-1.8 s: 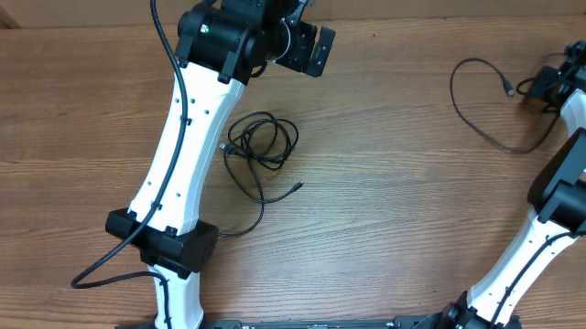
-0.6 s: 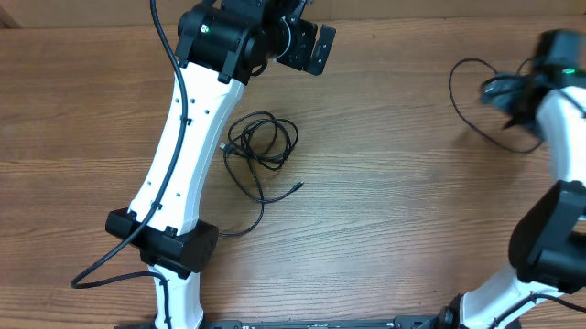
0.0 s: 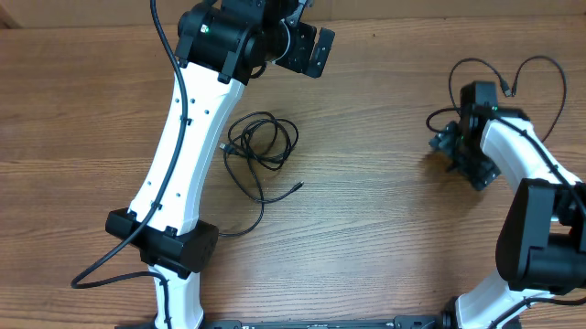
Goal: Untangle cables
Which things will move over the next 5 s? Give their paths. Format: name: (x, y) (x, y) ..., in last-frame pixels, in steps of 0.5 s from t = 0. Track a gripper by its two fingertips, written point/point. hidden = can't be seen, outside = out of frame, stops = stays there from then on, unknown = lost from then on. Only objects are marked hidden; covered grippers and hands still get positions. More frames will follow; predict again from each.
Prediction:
robot's right gripper: (444, 151)/(476, 180) (443, 149)/(473, 179) (440, 150)/(470, 179) (458, 131)/(488, 160) (495, 132)/(526, 160) (453, 131)/(493, 147) (463, 111)/(505, 130) (450, 148)/(490, 169) (434, 162)/(471, 184) (448, 160)/(454, 163) (453, 152)/(453, 152)

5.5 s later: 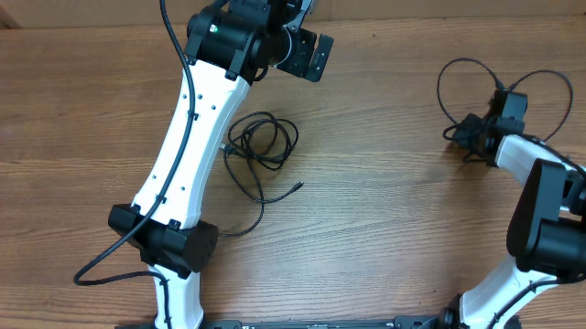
robot's left gripper: (278, 38)/(326, 56) (278, 36)/(326, 54) (278, 38)/(326, 56) (278, 39)/(326, 57) (257, 43)/(309, 63) (101, 117)/(179, 110) (171, 171)/(225, 168) (193, 172)/(242, 188) (185, 172)/(234, 179) stops
robot's right gripper: (469, 136)/(469, 136) (491, 94)/(491, 94) (503, 82)/(503, 82) (534, 54)/(534, 54) (527, 39)/(528, 39) (347, 69)/(347, 69) (317, 102)/(340, 92) (303, 144)/(323, 124) (293, 144)/(307, 119) (289, 150)/(300, 127) (291, 138)/(292, 136)

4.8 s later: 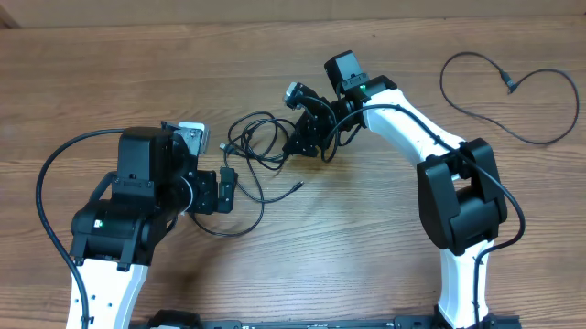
short black USB cable: (260, 163) (257, 167) (256, 168) (268, 164) (283, 158) (283, 160) (283, 160) (281, 160) (274, 149) (271, 103) (267, 88)
coiled black cable: (254, 164) (250, 168) (250, 169) (261, 157) (275, 142) (275, 144) (275, 144) (275, 145) (276, 145) (279, 139) (340, 120)
robot's left gripper: (185, 171)/(235, 178) (186, 171)/(235, 178) (186, 171)/(235, 178) (216, 171)/(260, 180) (241, 171)/(277, 162) (254, 169)/(280, 139) (231, 159)/(267, 149) (219, 137)/(255, 153) (255, 162)/(255, 162) (249, 73)/(249, 73) (203, 61)/(203, 61)
robot's right gripper: (287, 149)/(297, 127) (288, 148)/(295, 134) (292, 144)/(292, 144) (302, 131)/(302, 131) (315, 115)/(315, 115) (316, 121)/(316, 121) (317, 121)/(317, 121) (318, 122)/(318, 122) (318, 123)/(318, 123) (318, 123)/(318, 123) (411, 86)/(411, 86)

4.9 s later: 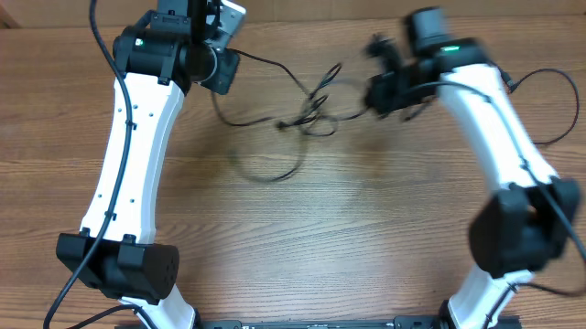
short black USB cable: (273, 93) (243, 69) (191, 86) (139, 104) (60, 89) (151, 80) (238, 91) (300, 110) (323, 113) (326, 113) (337, 105)
coiled black cable: (302, 126) (490, 94) (518, 130) (546, 166) (573, 155) (534, 127) (546, 131) hidden hidden hidden hidden
robot's left gripper: (219, 66)/(219, 66) (91, 49)/(91, 49) (67, 50)/(67, 50) (0, 66)/(0, 66) (6, 68)/(6, 68) (167, 39)/(167, 39) (257, 58)/(257, 58) (332, 89)/(332, 89) (349, 93)/(349, 93) (349, 93)/(349, 93) (358, 87)/(359, 87)
robot's right gripper: (368, 102)/(368, 102) (577, 99)/(577, 99) outside outside outside (527, 81)/(527, 81) outside outside outside (582, 154)/(582, 154) (540, 119)/(560, 142)

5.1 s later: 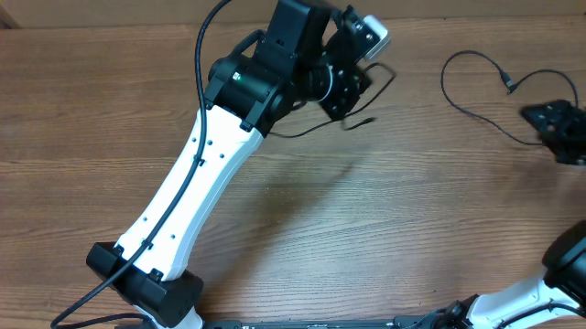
short black USB cable: (339, 103) (406, 103) (379, 96) (357, 92) (342, 91) (323, 80) (333, 86) (329, 89) (328, 97) (326, 95) (351, 82)
robot's left gripper: (372, 79)/(372, 79) (413, 70)/(413, 70) (362, 58)/(362, 58) (346, 59)/(346, 59) (308, 44)/(308, 44) (299, 39)/(299, 39) (314, 47)/(314, 47) (317, 43)/(317, 43) (317, 41)/(317, 41) (293, 26)/(321, 49) (251, 31)/(293, 48)
robot's right gripper: (519, 110)/(536, 129) (455, 89)/(457, 81) (421, 92)/(420, 77) (376, 102)/(372, 76) (363, 100)/(358, 71) (341, 108)/(333, 75) (331, 113)/(321, 80) (312, 124)/(299, 93) (302, 109)/(302, 109) (304, 108)/(304, 108) (330, 84)/(330, 83)

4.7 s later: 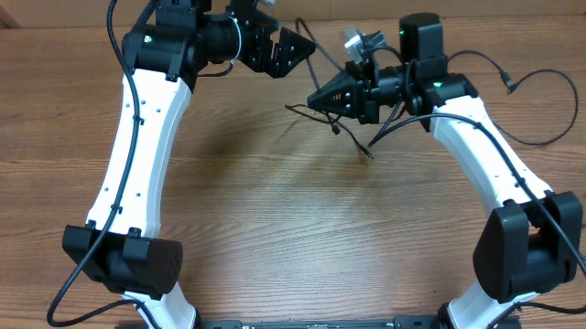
short black USB cable: (329, 91) (366, 75) (439, 134) (513, 194) (515, 192) (516, 191) (517, 199) (513, 260) (517, 251) (523, 251) (528, 251)
robot's left gripper: (275, 26)/(310, 46) (240, 41)/(283, 56) (234, 50)/(278, 63) (234, 54)/(279, 66) (244, 58)/(287, 71) (244, 63)/(287, 75) (244, 65)/(287, 77) (243, 75)/(286, 87) (243, 81)/(286, 92) (244, 82)/(287, 93) (242, 67)/(287, 85)
robot's right gripper: (312, 102)/(311, 101) (363, 63)/(364, 63) (475, 95)/(475, 96) (542, 144)/(543, 144) (503, 193)/(503, 193) (484, 177)/(495, 194) (553, 121)/outside (534, 137)/(574, 177) (461, 192)/(494, 225) (465, 178)/(496, 216) (509, 176)/(561, 205)

